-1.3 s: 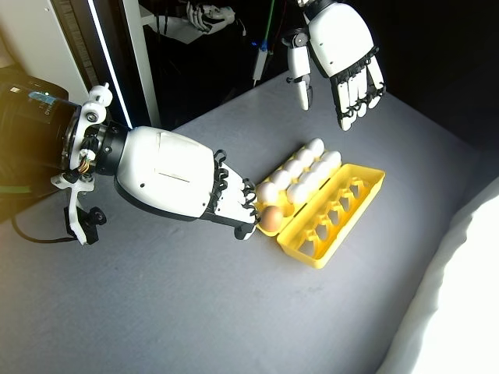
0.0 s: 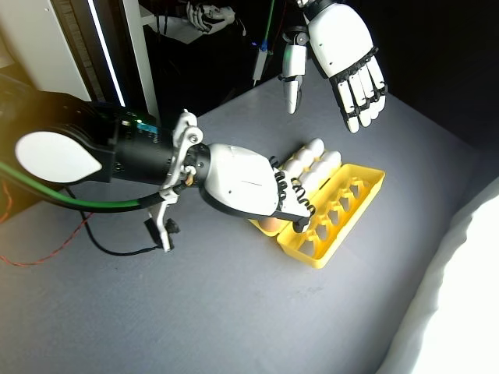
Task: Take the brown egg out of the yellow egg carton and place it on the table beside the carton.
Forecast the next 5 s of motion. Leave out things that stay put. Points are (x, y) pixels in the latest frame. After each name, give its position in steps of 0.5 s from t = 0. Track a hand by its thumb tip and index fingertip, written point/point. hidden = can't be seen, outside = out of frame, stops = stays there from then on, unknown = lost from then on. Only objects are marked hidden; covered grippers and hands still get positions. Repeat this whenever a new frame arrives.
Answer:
brown egg: (271, 219) (271, 219) (271, 219) (271, 219) (271, 219) (271, 219) (271, 219) (271, 219) (272, 219) hidden (261, 249)
left robot hand: (254, 204)/(300, 199) (252, 208)/(299, 201) (250, 211)/(298, 202) (253, 216)/(299, 206) (255, 218)/(293, 208) (257, 218)/(291, 209) (258, 218)/(286, 210) (260, 217)/(281, 212) (261, 220)/(284, 216) (259, 233)/(282, 230) (244, 245)/(267, 242)

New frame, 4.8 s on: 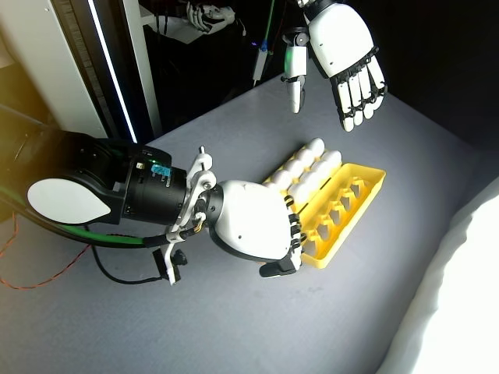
brown egg: (261, 249) hidden (254, 243) (248, 249) (248, 250) (249, 252) hidden hidden hidden hidden hidden
left robot hand: (249, 245)/(273, 242) (235, 244)/(258, 241) (242, 241)/(265, 237) (237, 245)/(260, 242) (237, 246)/(260, 243) (233, 245)/(268, 238) (235, 245)/(275, 240) (235, 244)/(281, 241) (229, 237)/(281, 233) (226, 236)/(281, 230) (223, 236)/(281, 227)

